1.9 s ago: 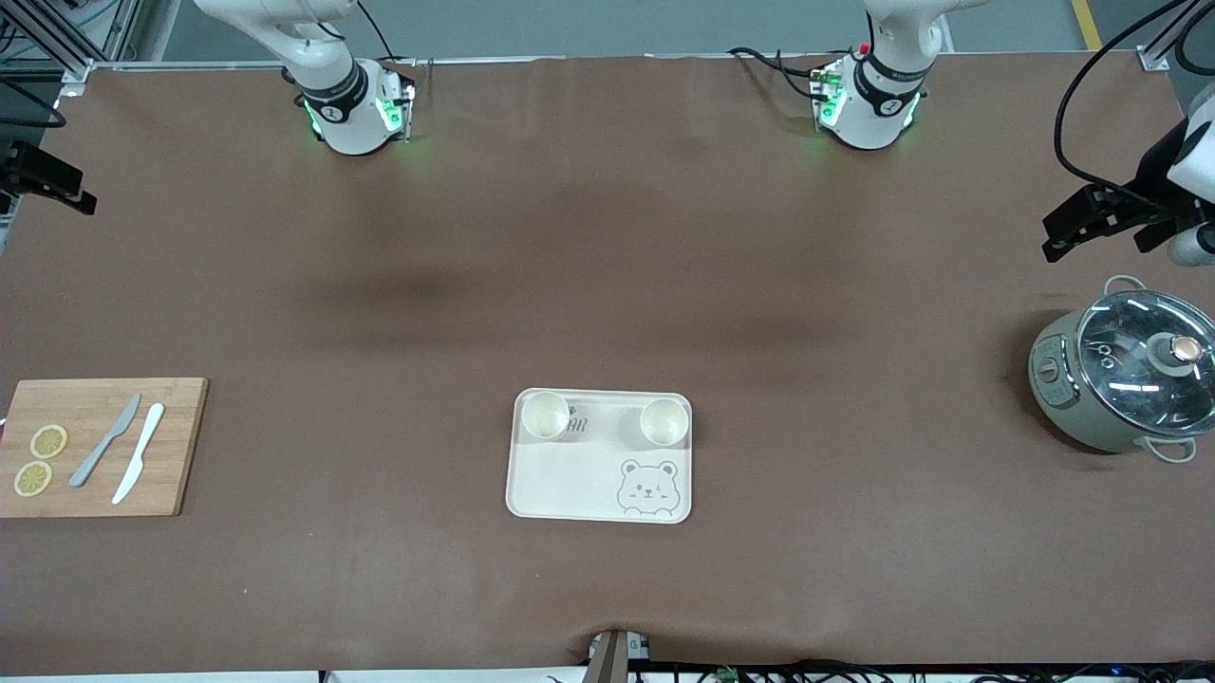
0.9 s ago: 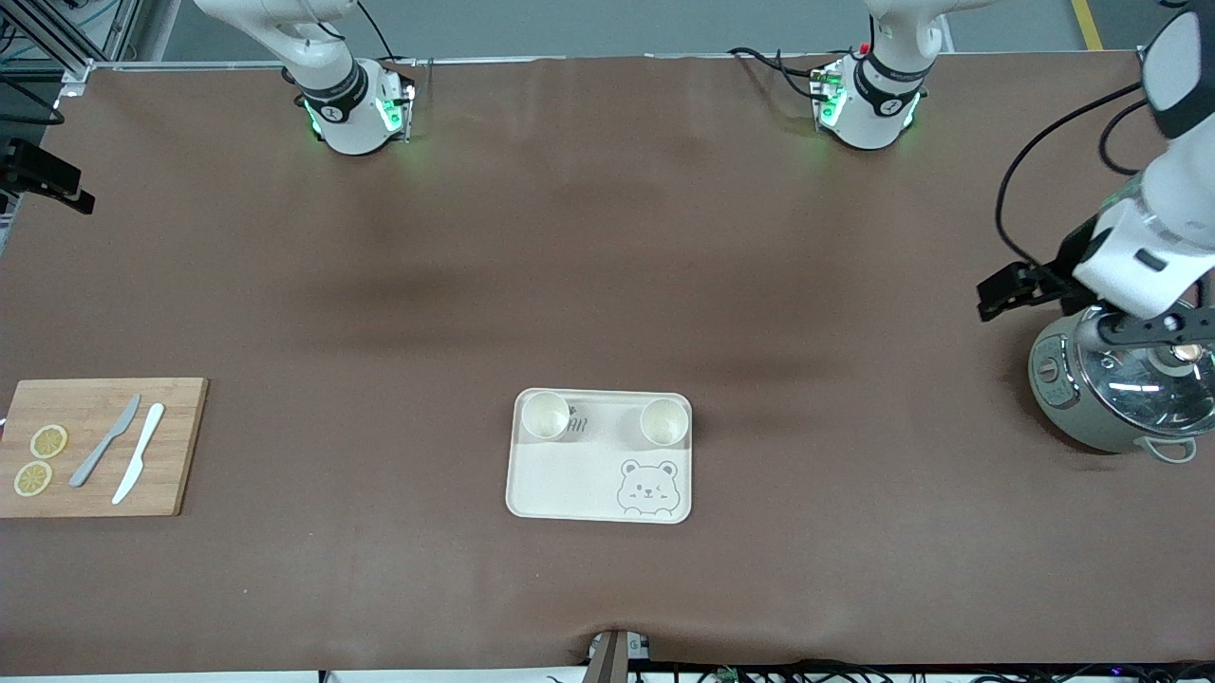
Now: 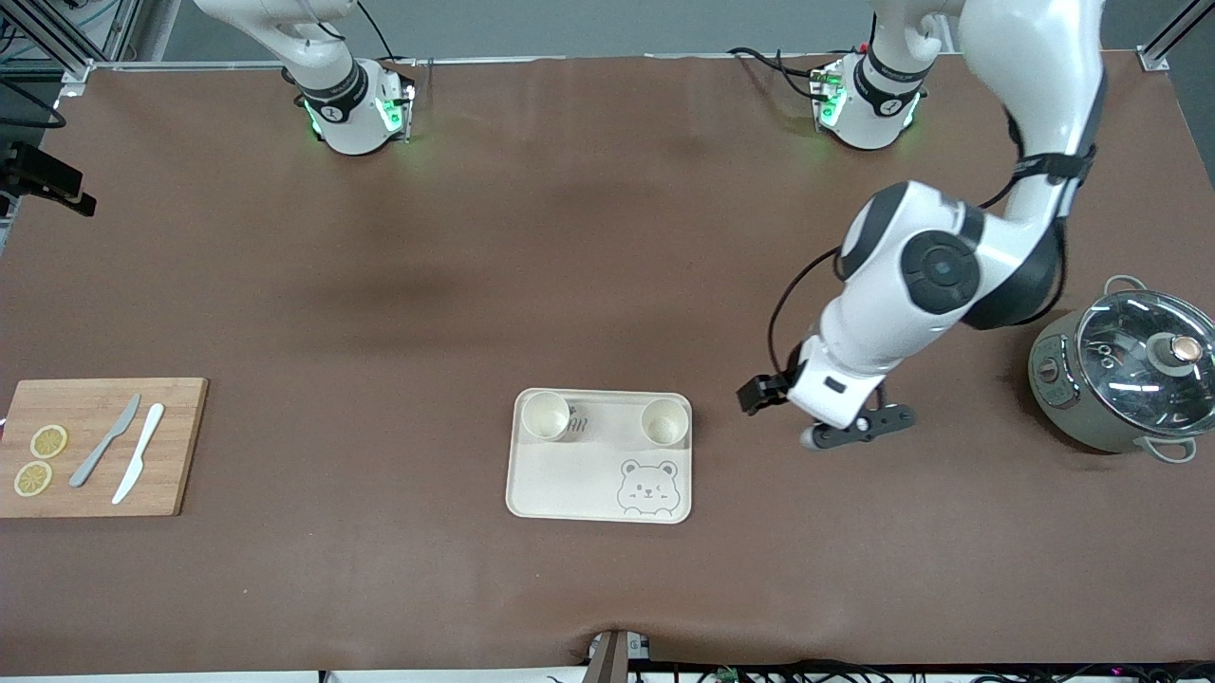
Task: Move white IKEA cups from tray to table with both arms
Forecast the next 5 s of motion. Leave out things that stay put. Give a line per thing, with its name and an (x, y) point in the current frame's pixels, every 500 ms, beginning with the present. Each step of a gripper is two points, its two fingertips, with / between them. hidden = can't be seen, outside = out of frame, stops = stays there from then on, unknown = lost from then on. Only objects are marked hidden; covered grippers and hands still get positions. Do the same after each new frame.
white cup: (663, 421) (663, 421) (663, 421) (663, 421) (693, 448) (792, 450) (836, 443) (880, 436) (903, 434) stops
white cup: (547, 415) (547, 415) (547, 415) (547, 415) (547, 415) (547, 415) (546, 415) (545, 414) (506, 405) (399, 381) (296, 357)
robot's left gripper: (747, 409)/(805, 396) (673, 415)/(717, 400) (672, 413)/(699, 404) (680, 417)/(682, 417) (709, 445)/(711, 444) (814, 443)/(816, 442) (905, 439)/(906, 437) (928, 427)/(930, 425) (914, 427)/(916, 425) (906, 439)/(926, 422) (954, 441)/(999, 409)
robot's right gripper: (10, 208)/(91, 209) (32, 228)/(109, 228) (85, 280)/(155, 280) (188, 327)/(247, 334) (329, 369)/(380, 386) (445, 388)/(491, 410) (501, 396)/(540, 422) (526, 405)/(534, 410) (514, 400)/(515, 401) (368, 374)/(370, 374) (278, 351)/(279, 351)

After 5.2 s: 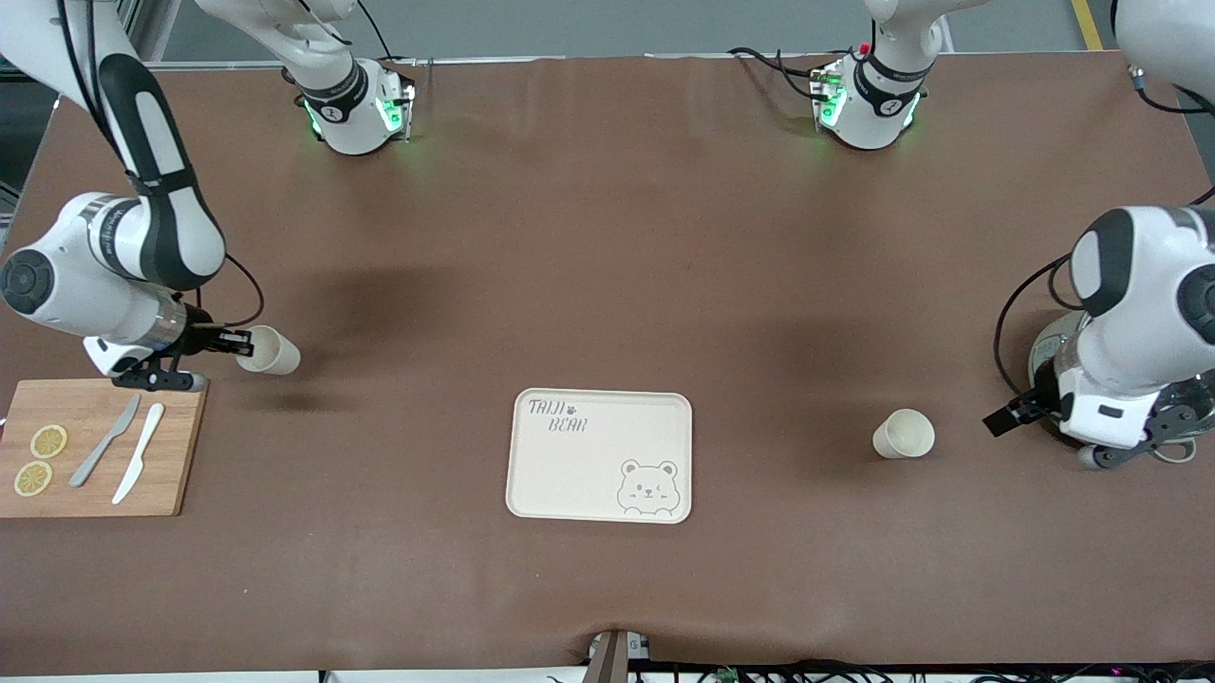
robot's left gripper: (992, 429)/(1043, 400) (1054, 403)/(1117, 373) (1093, 366)/(1166, 336) (1106, 344)/(1187, 319) (1123, 304)/(1209, 279) (1081, 281)/(1159, 265) (1084, 249)/(1167, 239) (1097, 244)/(1180, 237) (1074, 249)/(1156, 244) (1064, 244)/(1147, 241) (1051, 243)/(1135, 242)
robot's right gripper: (248, 350)/(249, 350) (245, 336)/(247, 336) (230, 338)/(257, 337) (116, 349)/(174, 343) (21, 311)/(96, 302) (4, 213)/(81, 214) (12, 200)/(88, 202) (2, 200)/(86, 205) stops

